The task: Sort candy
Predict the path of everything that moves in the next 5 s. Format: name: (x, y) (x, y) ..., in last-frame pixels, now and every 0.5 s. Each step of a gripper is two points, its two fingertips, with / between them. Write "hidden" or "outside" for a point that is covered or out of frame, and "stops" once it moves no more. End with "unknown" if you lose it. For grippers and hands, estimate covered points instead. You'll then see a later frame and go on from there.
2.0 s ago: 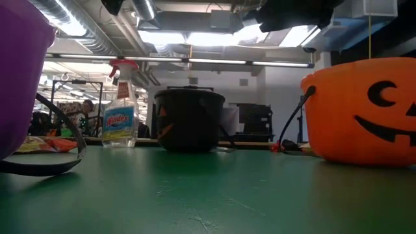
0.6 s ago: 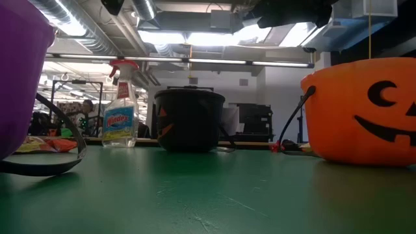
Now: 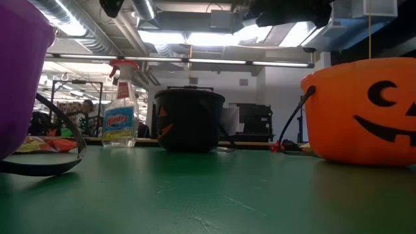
robot's left gripper: outside outside (136, 33)/(135, 23) (114, 68)/(117, 63) (115, 75)/(119, 72) (112, 91)/(115, 88) (97, 103)/(102, 101) (100, 102)/(103, 100) (113, 97)/(116, 92) (125, 83)/(127, 75) (81, 81)/(84, 77)
robot's right gripper: (251, 13)/(257, 25) (250, 13)/(256, 25) (250, 13)/(256, 25) (251, 13)/(256, 25) (251, 14)/(256, 26) (251, 14)/(256, 26) (251, 14)/(256, 26) (251, 15)/(256, 26) (248, 19)/(253, 30) (236, 16)/(240, 26) (235, 13)/(239, 23)

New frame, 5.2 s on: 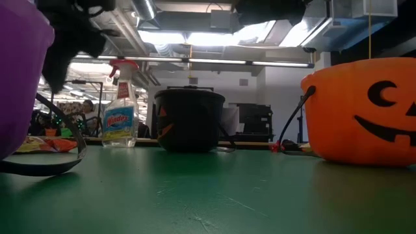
yellow candy packet: (35, 144) (35, 144) (34, 144) (32, 144) (29, 143) (34, 132) (54, 89) hidden hidden hidden hidden
robot's left gripper: (56, 93)/(59, 89) (32, 130)/(37, 129) (34, 137)/(39, 138) (28, 137)/(32, 138) (7, 145)/(9, 147) (10, 150)/(10, 151) (74, 88)/(74, 88) (43, 1)/(43, 0) outside outside outside
robot's right gripper: (236, 11)/(239, 23) (236, 12)/(239, 23) (235, 11)/(239, 23) (234, 12)/(240, 25) (233, 21)/(238, 32) stops

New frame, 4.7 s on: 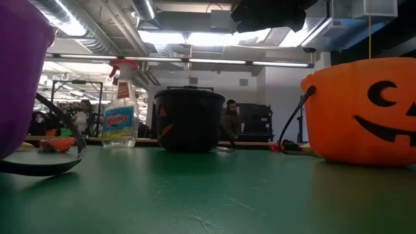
robot's left gripper: outside outside outside outside outside outside outside (33, 9)/outside (51, 57)/(48, 53) (45, 83)/(43, 82) (31, 102)/(29, 100)

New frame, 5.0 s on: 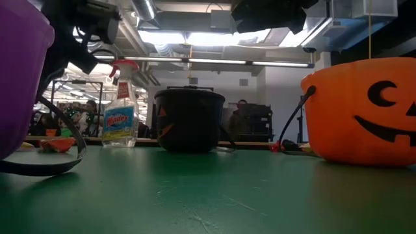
robot's left gripper: (31, 102)/(29, 100) (27, 102)/(23, 99) (11, 103)/outside (18, 107)/(12, 100) outside outside (3, 117)/outside outside outside (3, 135)/outside outside

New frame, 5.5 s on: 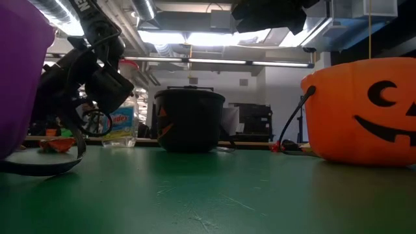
small yellow candy packet: (16, 147) (15, 147) (13, 148) (11, 148) (10, 149) hidden (60, 73) hidden hidden hidden hidden
robot's left gripper: outside (5, 113)/(5, 113) outside outside outside outside (40, 87)/(40, 87) outside outside outside outside
robot's right gripper: (233, 18)/(237, 31) (233, 18)/(237, 31) (231, 15)/(236, 29) (231, 15)/(236, 28) (231, 14)/(236, 28) (231, 14)/(236, 28) (231, 14)/(236, 28) (231, 15)/(236, 28) (231, 14)/(235, 28) (229, 11)/(234, 25) (229, 10)/(234, 25)

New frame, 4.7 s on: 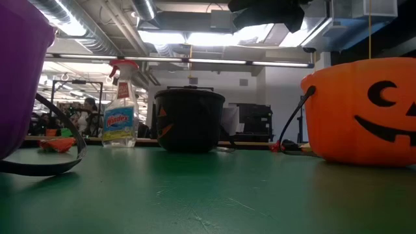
robot's left gripper: outside outside (128, 16)/(121, 6) (133, 32)/(128, 23) (136, 31)/(132, 22) (137, 22)/(132, 12) (135, 16)/(130, 7) (127, 25)/(124, 15) (135, 18)/(134, 8) (135, 18)/(134, 9) (136, 20)/(135, 11)
robot's right gripper: (229, 11)/(234, 25) (229, 10)/(234, 25) (229, 10)/(234, 25) (229, 11)/(234, 25) (229, 12)/(234, 26) (228, 13)/(234, 27) (229, 14)/(234, 27) (239, 26)/(244, 36) (269, 41)/(273, 46) (281, 78)/(287, 80) (272, 103)/(284, 104)

